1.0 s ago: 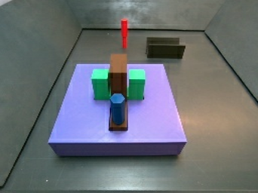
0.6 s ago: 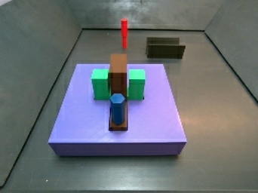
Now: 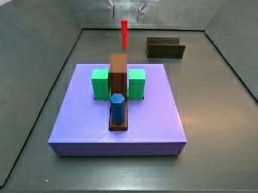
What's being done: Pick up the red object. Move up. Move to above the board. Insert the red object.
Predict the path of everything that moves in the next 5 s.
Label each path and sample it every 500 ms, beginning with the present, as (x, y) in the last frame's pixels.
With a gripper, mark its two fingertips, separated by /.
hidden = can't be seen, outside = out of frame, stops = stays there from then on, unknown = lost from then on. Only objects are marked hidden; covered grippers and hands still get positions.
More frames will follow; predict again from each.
red peg: (124, 33) (124, 33) (124, 33) (122, 33) (122, 32) (123, 31) (125, 30) (127, 8) hidden hidden hidden
gripper: (137, 21)/(113, 19) (133, 28)/(110, 25) (134, 30)/(111, 28) (127, 31)/(117, 29) (128, 30)/(118, 29) (129, 29)/(118, 28) (131, 27)/(121, 27) (132, 6)/(121, 5) outside outside outside

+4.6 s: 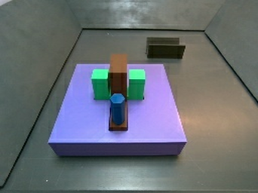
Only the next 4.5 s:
red peg: hidden hidden hidden hidden (124, 31) (122, 42) (121, 49) (120, 52) (119, 55) (119, 62)
gripper: outside outside outside outside (133, 22)/(115, 22) (131, 39)/(115, 38) (130, 44)/(113, 43) (127, 48)/(111, 47) (127, 51)/(111, 49) (127, 58)/(112, 57)

